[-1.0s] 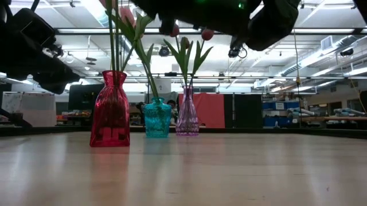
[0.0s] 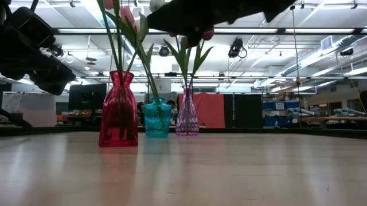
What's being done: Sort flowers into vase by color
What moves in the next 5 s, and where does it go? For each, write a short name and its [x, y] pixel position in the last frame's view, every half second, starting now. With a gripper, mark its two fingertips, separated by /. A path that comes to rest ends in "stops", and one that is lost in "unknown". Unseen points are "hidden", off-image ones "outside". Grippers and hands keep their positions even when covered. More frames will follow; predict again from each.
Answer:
robot's left gripper: [73, 76]/[56, 66] [81, 76]/[68, 67] [84, 77]/[75, 69] [84, 86]/[76, 80] [82, 93]/[74, 87] [84, 74]/[76, 67] [76, 43]/[65, 33] [52, 27]/[29, 14] [33, 9]/outside [34, 22]/[2, 7] [86, 47]/[77, 38]
robot's right gripper: [146, 24]/[147, 28] [210, 37]/[209, 40] [252, 32]/[250, 36] [269, 43]/[267, 46] [281, 54]/[279, 57] [288, 49]/[286, 52] [285, 40]/[284, 43] [285, 47]/[284, 49] stops

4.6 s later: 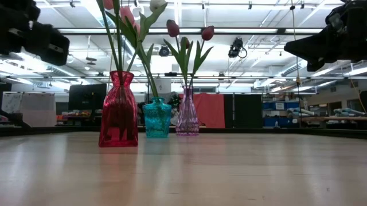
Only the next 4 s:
robot's left gripper: [47, 27]/[21, 15] [88, 46]/[79, 36] stops

